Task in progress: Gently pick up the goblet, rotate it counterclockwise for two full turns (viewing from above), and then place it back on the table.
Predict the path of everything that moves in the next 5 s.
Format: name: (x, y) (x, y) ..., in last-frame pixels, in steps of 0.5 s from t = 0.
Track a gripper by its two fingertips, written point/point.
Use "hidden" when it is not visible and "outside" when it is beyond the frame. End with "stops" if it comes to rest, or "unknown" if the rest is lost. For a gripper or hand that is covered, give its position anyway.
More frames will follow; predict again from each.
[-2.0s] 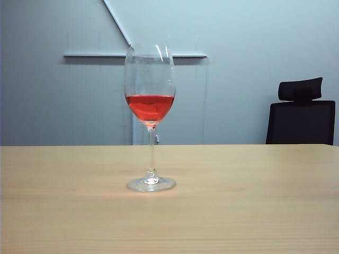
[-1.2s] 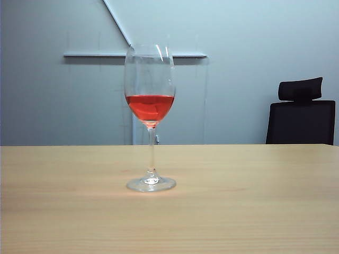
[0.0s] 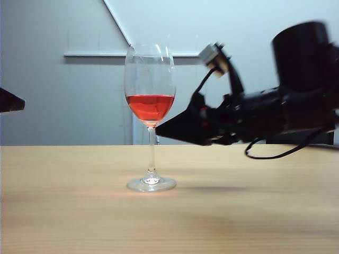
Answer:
glass goblet with red liquid: (150, 114) (150, 114) (142, 114) (141, 114) (143, 112) (152, 108) (167, 91) (160, 79) (150, 63) (169, 48) (201, 84)
robot's right gripper: (159, 130)/(181, 132) (128, 137)/(149, 139) (126, 133)/(141, 133) (127, 138)/(139, 139) (132, 134)/(134, 134) (141, 127)/(142, 129) (160, 110)/(162, 111) (163, 101)/(165, 101) (144, 94)/(146, 94) (157, 77)/(160, 77) (186, 106)/(188, 107)

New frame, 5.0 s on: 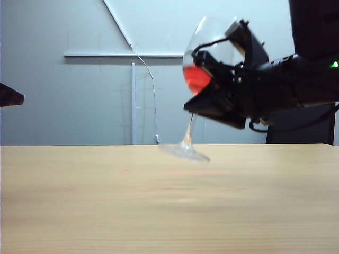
glass goblet with red liquid: (201, 85) (183, 104) (164, 103) (150, 89) (167, 72) (172, 81) (168, 106) (167, 111) (166, 114) stops
robot's left gripper: (22, 100)/(22, 100) (23, 100)/(23, 100) (22, 100)/(22, 100) (21, 89)/(21, 89) (21, 89)/(21, 89) (21, 89)/(21, 89) (21, 89)/(21, 89) (19, 80)/(19, 80) (19, 80)/(19, 80) (15, 80)/(15, 80) outside
robot's right gripper: (186, 106)/(188, 108) (176, 122)/(178, 123) (163, 130)/(165, 130) (144, 110)/(147, 110) (145, 95)/(148, 96) (169, 102)/(172, 103) (154, 131)/(157, 131) (158, 135)/(160, 135) (152, 135)/(161, 135) (181, 128)/(203, 129) (269, 57)/(269, 57)

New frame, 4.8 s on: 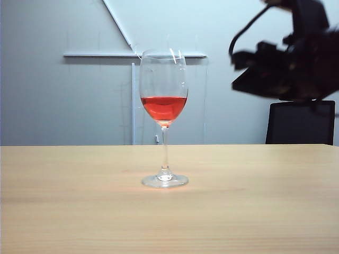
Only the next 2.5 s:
robot's right gripper: (232, 87)/(237, 88) (307, 34)/(307, 34) (322, 15)/(322, 15) outside outside outside

